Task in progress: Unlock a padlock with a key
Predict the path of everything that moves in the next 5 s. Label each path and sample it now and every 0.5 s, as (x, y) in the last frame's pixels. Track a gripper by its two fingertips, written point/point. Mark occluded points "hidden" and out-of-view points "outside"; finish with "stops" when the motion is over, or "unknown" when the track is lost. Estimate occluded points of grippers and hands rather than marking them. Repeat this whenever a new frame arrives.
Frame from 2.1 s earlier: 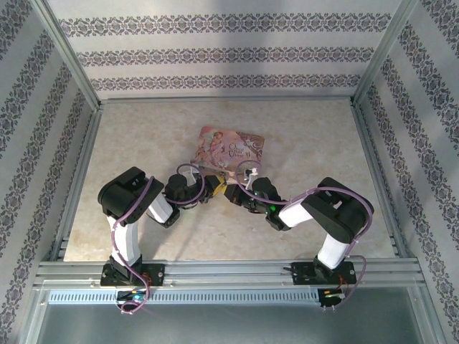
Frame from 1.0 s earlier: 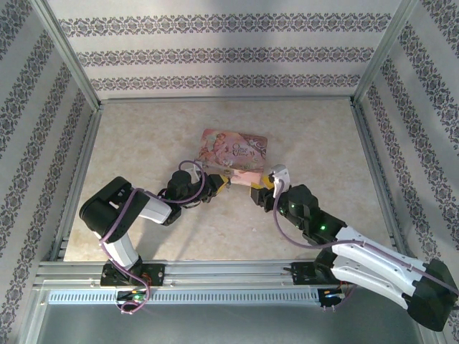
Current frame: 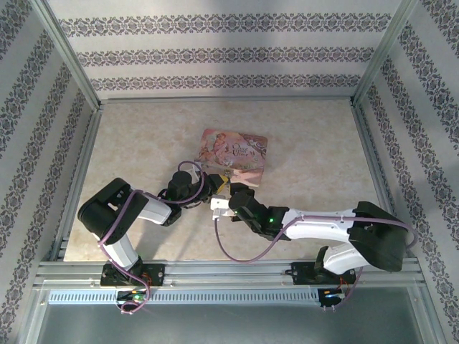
robot's right gripper: (229, 197)/(231, 185) (229, 193)/(231, 182) (228, 191)/(229, 182) (227, 187)/(229, 182) (229, 184)/(230, 182) (230, 183)/(230, 183) (229, 183)/(229, 183) (229, 184)/(229, 184) (229, 189)/(229, 189) stops

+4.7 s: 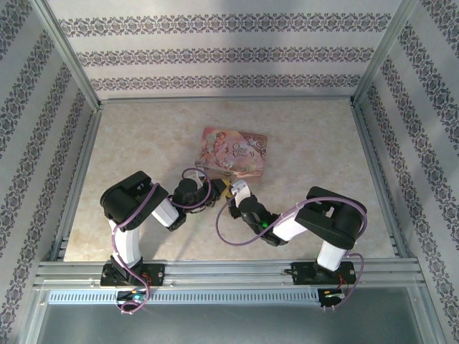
robot's left gripper: (230, 184)/(230, 183) (229, 184)/(230, 183) (228, 190)/(232, 186) (208, 184)/(220, 176) (173, 165)/(189, 155) (199, 153)/(208, 146) (199, 163)/(207, 158) (195, 169)/(204, 164) (195, 157)/(202, 153) (212, 154)/(219, 150) (214, 156)/(221, 152)
robot's right gripper: (229, 191)/(232, 190) (232, 184)/(245, 178) (252, 178)/(269, 172) (259, 175)/(280, 171) (260, 168)/(277, 175) (252, 159)/(266, 168) (248, 150)/(262, 158) (259, 144)/(275, 149) (246, 183)/(258, 182) (237, 188)/(246, 188) (236, 186)/(242, 186)

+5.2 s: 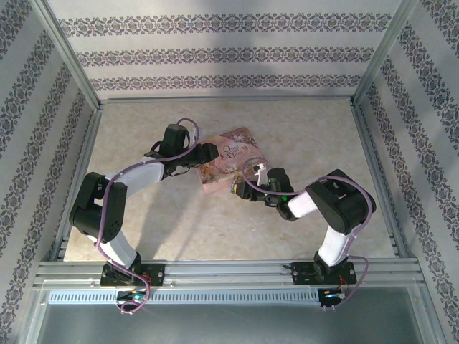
robot's right gripper: (234, 185)/(240, 185) (232, 185)/(236, 185) (236, 184)/(237, 184) (239, 185)/(240, 185) (241, 184)/(241, 184) (241, 184)/(242, 184) (236, 183)/(242, 184) (230, 179)/(247, 180) (242, 174)/(253, 175) (244, 177)/(249, 179) (242, 178)/(246, 180)

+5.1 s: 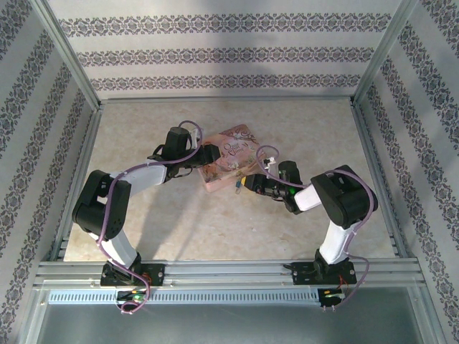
small blue padlock: (238, 183) (237, 182) (234, 180) (234, 179) (235, 178) (235, 179) (235, 181) (237, 183) (238, 182) (240, 179) (243, 173)
small silver key: (237, 191) (237, 190) (231, 186) (229, 185) (230, 184) (230, 185) (231, 187) (234, 189) (234, 189) (235, 186) (240, 179)
robot's right gripper: (242, 178)/(246, 180) (238, 178)/(241, 179) (236, 177)/(238, 178) (237, 175)/(240, 176) (239, 173)/(244, 174) (236, 173)/(240, 174) (236, 174)/(239, 174) (239, 176)/(239, 176) (240, 175)/(240, 175) (243, 172)/(243, 172) (249, 167)/(249, 167)

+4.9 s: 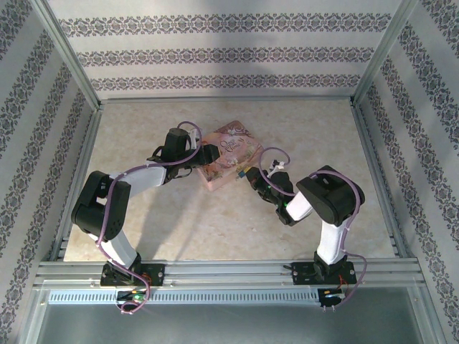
small blue padlock: (241, 173) (254, 175) (257, 176) (257, 176) hidden hidden hidden hidden hidden hidden (257, 209)
small silver key: (237, 178) (254, 182) (257, 183) (257, 183) hidden hidden hidden hidden hidden hidden (259, 216)
robot's left gripper: (214, 155)/(221, 152) (209, 156)/(219, 151) (188, 155)/(203, 151) (166, 165)/(185, 161) (162, 168)/(181, 163) (161, 171)/(180, 166) (160, 172)/(180, 167) (160, 172)/(179, 166) (159, 173)/(179, 167) (158, 173)/(178, 167) (147, 173)/(170, 166)
robot's right gripper: (247, 167)/(247, 167) (259, 167)/(259, 167) (271, 162)/(273, 163) (257, 176)/(269, 177) (251, 179)/(264, 179) (252, 178)/(261, 178) (259, 178)/(265, 178) (258, 194)/(264, 193) (256, 212)/(262, 211) (252, 212)/(267, 209) (272, 182)/(293, 182)

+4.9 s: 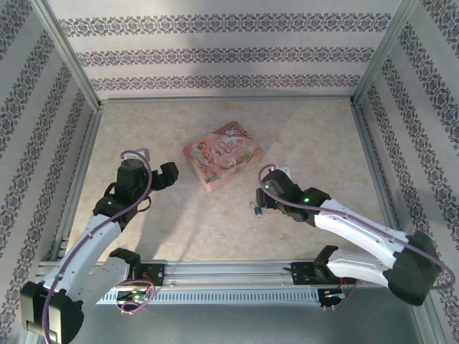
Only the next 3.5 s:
robot's left gripper: (152, 172)/(173, 165) (131, 174)/(156, 166) (122, 175)/(149, 169) (125, 176)/(151, 170) (126, 171)/(152, 167) (132, 164)/(157, 161) (136, 163)/(161, 162) (136, 154)/(160, 153)
robot's right gripper: (262, 192)/(280, 190) (300, 163)/(328, 167) (311, 171)/(336, 177) (308, 164)/(333, 167) (299, 159)/(323, 160) (300, 156)/(324, 157) stops

